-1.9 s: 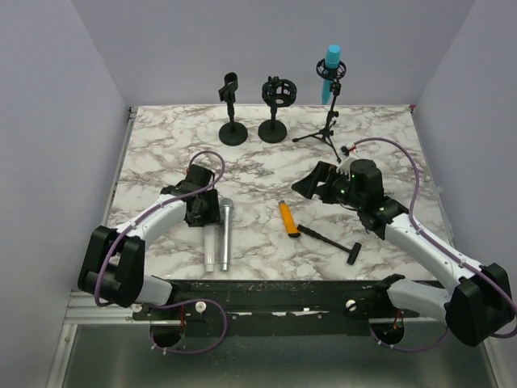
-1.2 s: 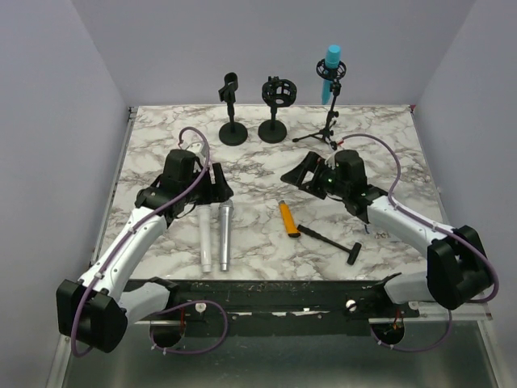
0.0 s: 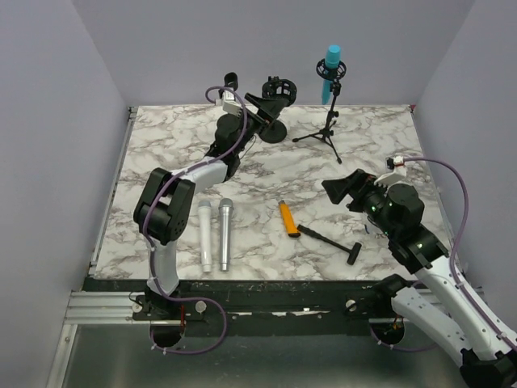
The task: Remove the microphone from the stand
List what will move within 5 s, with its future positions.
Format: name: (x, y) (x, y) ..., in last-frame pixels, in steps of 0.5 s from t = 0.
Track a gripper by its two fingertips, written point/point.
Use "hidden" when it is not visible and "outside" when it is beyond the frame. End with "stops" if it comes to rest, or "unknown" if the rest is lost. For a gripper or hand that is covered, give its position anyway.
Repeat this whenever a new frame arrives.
black round-base shock mount stand: (275, 111) (277, 111) (279, 104) (265, 111) (277, 139) (276, 150) (277, 137) (275, 141) stops
robot's left gripper: (275, 111)/(283, 99) (278, 105)/(281, 94) (278, 101)/(278, 101) (265, 110)/(265, 110) (268, 148)/(268, 148) (264, 167)/(265, 163) (261, 161)/(263, 153) (256, 165)/(259, 155) (231, 147)/(246, 151) (221, 155)/(239, 163) (221, 155)/(238, 164)
robot's right gripper: (325, 180)/(347, 186) (338, 181)/(359, 187) (338, 183)/(360, 189) (333, 183)/(355, 189) (315, 174)/(339, 178) (292, 156)/(315, 159) (288, 128)/(309, 134) (288, 113)/(306, 121) (278, 105)/(294, 111) (278, 110)/(290, 114) (278, 115)/(287, 118)

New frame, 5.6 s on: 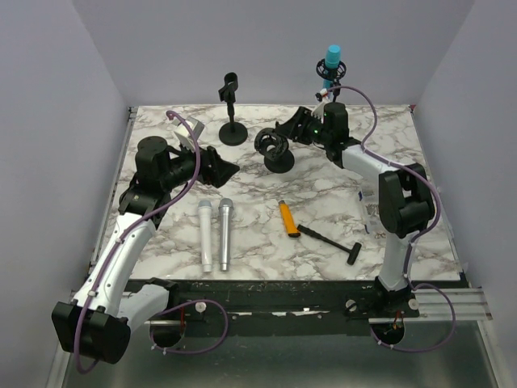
blue microphone: (330, 72) (330, 72) (330, 72) (330, 72) (330, 72) (330, 72) (330, 72) (328, 70) (331, 81) (346, 90) (373, 108)
black round-base shock mount stand: (275, 150) (275, 150) (275, 150) (275, 150) (275, 150) (274, 148) (268, 136) (260, 122) stops
black tripod microphone stand: (328, 113) (328, 113) (328, 113) (328, 113) (328, 113) (328, 113) (328, 113) (326, 112) (333, 123) (346, 136) (372, 157)
robot's left gripper: (221, 156)/(238, 166) (222, 157)/(239, 166) (223, 157)/(240, 166) (223, 157)/(240, 166) (223, 157)/(240, 166) (221, 156)/(238, 165) (213, 155)/(230, 162) (208, 153)/(224, 158) (205, 152)/(223, 156) (204, 150)/(223, 153) (199, 146)/(219, 151)
robot's right gripper: (278, 131)/(288, 135) (276, 131)/(292, 136) (281, 128)/(297, 137) (276, 144)/(288, 155) (273, 142)/(284, 153) (271, 138)/(278, 146) (262, 119)/(267, 129) (253, 111)/(261, 119) (257, 119)/(274, 129) (273, 129)/(292, 137) (296, 133)/(316, 140)

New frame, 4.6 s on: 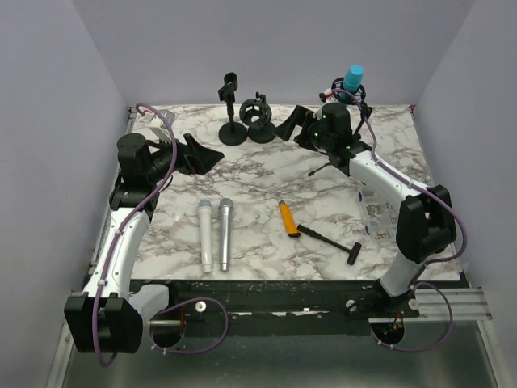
blue microphone: (348, 91) (377, 111) (362, 93) (360, 82) (353, 96) (354, 100) (347, 100) stops
black tripod microphone stand: (348, 137) (375, 160) (363, 141) (349, 127) (344, 136) stops
robot's left gripper: (203, 149)/(222, 153) (199, 146)/(219, 150) (199, 145)/(220, 151) (200, 146)/(221, 152) (203, 147)/(223, 153) (204, 150)/(224, 154) (204, 149)/(224, 153) (201, 147)/(221, 150) (219, 123)/(244, 134) (204, 136)/(230, 136) (200, 135)/(226, 137)
robot's right gripper: (276, 130)/(296, 138) (293, 131)/(313, 137) (283, 115)/(302, 118) (273, 101)/(292, 100) (263, 129)/(281, 128) (263, 142)/(277, 147) (261, 163)/(276, 166) (270, 197)/(285, 198) (310, 171)/(335, 175) (344, 87)/(374, 98) (331, 80)/(359, 86)

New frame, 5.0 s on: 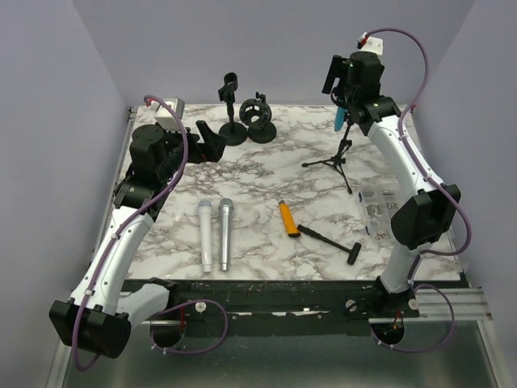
blue microphone: (345, 100) (345, 100) (348, 95) (365, 63) (332, 94) (275, 167) (257, 226) (250, 234) (248, 231) (246, 231) (241, 231)
robot's left gripper: (200, 135)/(226, 137) (206, 135)/(231, 139) (209, 136)/(234, 141) (211, 136)/(235, 141) (206, 137)/(230, 139) (196, 136)/(220, 137) (195, 137)/(219, 137) (195, 136)/(220, 137) (197, 137)/(221, 138) (204, 133)/(226, 130) (219, 125)/(239, 127)
robot's right gripper: (331, 80)/(359, 86) (338, 81)/(360, 83) (343, 80)/(358, 81) (363, 45)/(381, 47) (355, 66)/(370, 66) (251, 173)/(260, 171) (253, 206)/(262, 207) (244, 210)/(252, 213) (240, 206)/(249, 209) (241, 204)/(252, 208) (247, 195)/(265, 198)

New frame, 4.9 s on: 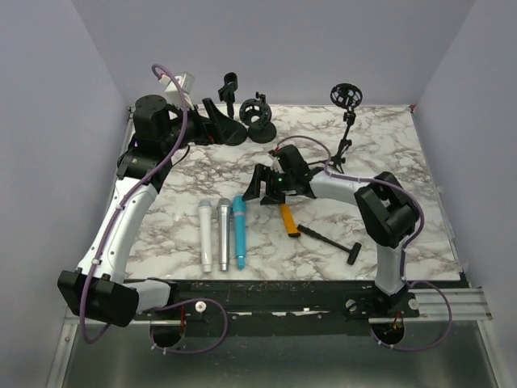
black tripod microphone stand: (342, 138) (342, 138) (342, 138) (342, 138) (319, 136) (293, 138) (282, 140) stops
robot's left gripper: (219, 122)/(239, 123) (225, 132)/(246, 138) (225, 133)/(246, 139) (229, 137)/(250, 144) (225, 144)/(245, 153) (229, 156)/(248, 162) (235, 156)/(253, 160) (256, 132)/(273, 137) (258, 147)/(275, 154) (258, 148)/(274, 158) (260, 149)/(276, 160)
robot's right gripper: (244, 198)/(261, 203) (281, 157)/(306, 157) (332, 143)/(357, 150) (333, 125)/(350, 128) (328, 125)/(333, 126) (288, 134)/(297, 135) (284, 147)/(308, 146) (315, 151)/(333, 158) (296, 143)/(297, 157) (291, 139)/(291, 149) (290, 140)/(290, 149)

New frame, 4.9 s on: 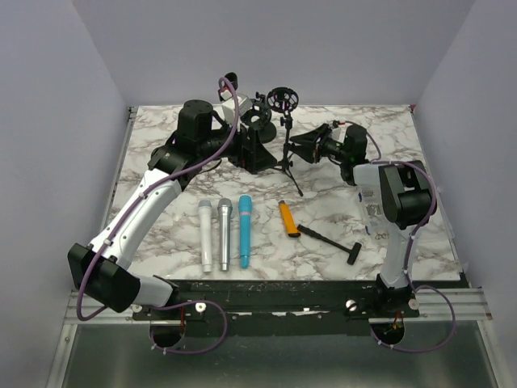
robot's left gripper: (260, 149)/(276, 160) (260, 149)/(276, 160) (250, 148)/(269, 161) stops

